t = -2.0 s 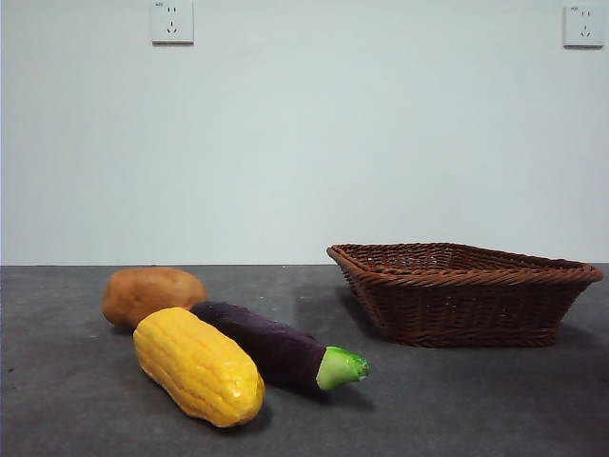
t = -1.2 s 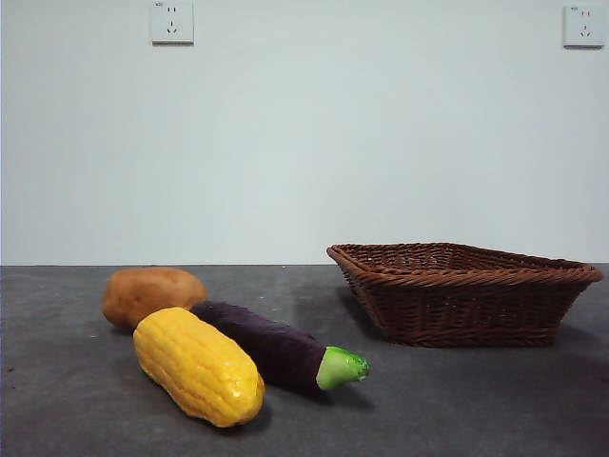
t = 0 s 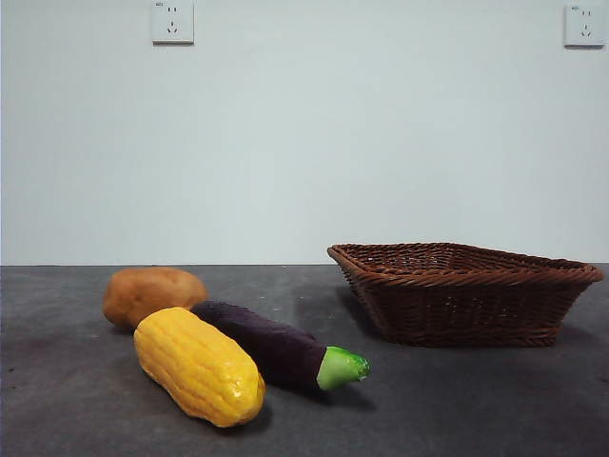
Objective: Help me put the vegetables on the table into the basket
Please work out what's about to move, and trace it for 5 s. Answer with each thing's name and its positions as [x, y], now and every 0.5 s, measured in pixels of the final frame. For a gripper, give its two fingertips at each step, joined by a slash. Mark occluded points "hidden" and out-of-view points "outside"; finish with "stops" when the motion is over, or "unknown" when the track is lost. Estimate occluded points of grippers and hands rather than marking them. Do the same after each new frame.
brown wicker basket: [464, 293] [464, 293] [464, 293] [464, 293] [464, 293] [476, 222] [480, 133] [473, 69] [485, 65] [487, 66] [496, 79]
yellow corn cob: [198, 367] [198, 367] [198, 367] [198, 367] [198, 367] [198, 367] [198, 367] [198, 367] [193, 368] [164, 359] [161, 253]
left gripper: outside [13, 122]/[7, 117] [55, 153]/[46, 149] [70, 171]/[62, 166] [66, 182]/[59, 177] [54, 206]/[57, 198] [69, 218]/[76, 215] [95, 311]/[170, 287] [112, 358]/[218, 319] [120, 346]/[188, 323] [128, 253]/[198, 251]
right gripper: outside outside [545, 173]/[594, 194] [491, 230]/[554, 252] [502, 284]/[514, 287] [512, 200]/[523, 202] [526, 115]/[537, 117] [525, 54]/[537, 56] [538, 49]/[549, 51] [538, 51]/[550, 53] [539, 64]/[551, 66]

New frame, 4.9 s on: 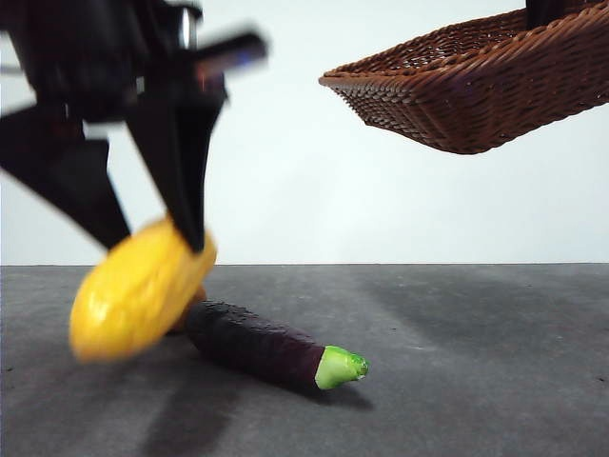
brown wicker basket: [497, 70] [489, 141] [421, 129] [467, 147] [497, 159] [500, 160] [499, 158] [496, 157] [476, 147] [456, 133] [466, 134]
yellow corn cob: [143, 288] [290, 2] [293, 87] [357, 150] [398, 188] [402, 188] [400, 188] [397, 186] [383, 176] hidden hidden
brown potato: [154, 299] [154, 299] [154, 299] [154, 299] [154, 299] [154, 299] [158, 297] [175, 240] [293, 74] [365, 101] [434, 122]
left gripper: [128, 253]/[198, 251] outside [250, 100]/[288, 50] [173, 64]/[218, 22] [127, 139]/[158, 113] [129, 292]/[137, 277] [152, 316]/[159, 300] [177, 242]/[185, 226] [249, 83]/[303, 41] [311, 98]/[387, 44] [258, 83]/[349, 38]
right gripper: [540, 57]/[552, 59] [528, 112]/[540, 114] [440, 98]/[455, 100] [496, 117]/[509, 118] [532, 131]/[544, 132] [536, 135]/[547, 136] [535, 134]/[546, 135] [530, 133]/[541, 134] [509, 123]/[520, 125] [496, 112]/[507, 114] [510, 112]/[521, 114]

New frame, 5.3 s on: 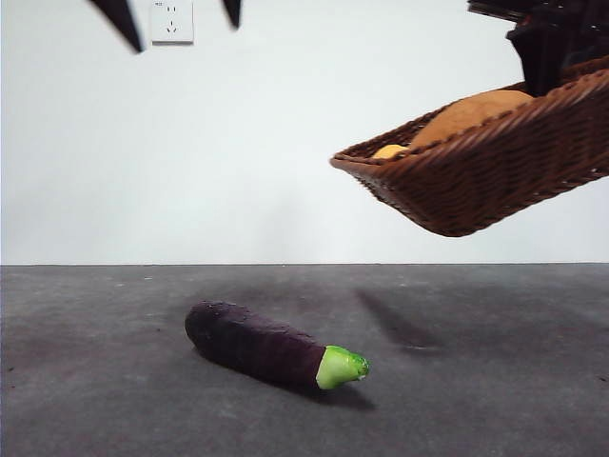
brown wicker basket: [495, 146] [536, 156] [539, 159] [537, 157] [533, 155] [517, 151] [448, 104] [420, 88] [445, 170] [470, 281] [467, 293]
yellow corn cob: [405, 169] [453, 177] [457, 179] [455, 177] [452, 175] [432, 172] hidden hidden hidden [395, 271] [395, 280]
brown potato: [474, 130] [531, 134] [542, 130] [540, 129] [537, 126] [522, 121] hidden hidden [432, 143] [441, 266] [439, 281]
purple eggplant with green stem: [274, 346] [274, 346] [274, 346] [273, 346] [260, 330] hidden hidden hidden hidden hidden hidden
left gripper: [139, 51]/[235, 28] [92, 186]/[225, 172] [141, 289]/[268, 269] [158, 346]/[273, 325] [182, 332]/[260, 315] outside [319, 33]/[357, 0] outside outside outside outside
right gripper: [539, 119]/[550, 121] [593, 126]/[604, 128] [598, 126]/[607, 128] [596, 125]/[607, 127] [592, 123]/[604, 125] [574, 119]/[586, 121] outside outside [496, 153]/[508, 155] [507, 265]/[519, 268] [504, 222]/[541, 233]

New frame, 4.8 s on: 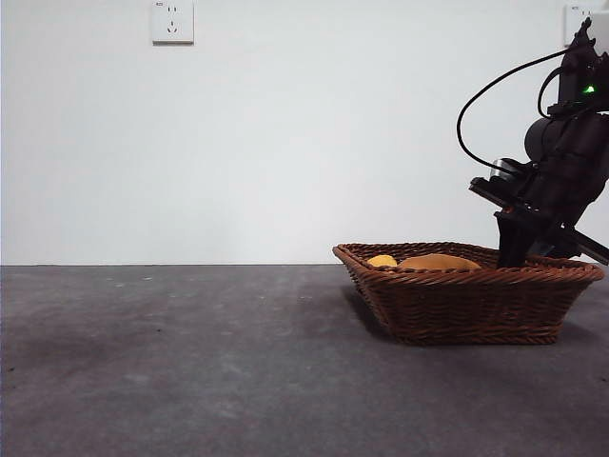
right gripper: [503, 284]/[515, 287] [504, 145]/[574, 169] outside outside outside outside [577, 30]/[607, 43] outside outside outside outside

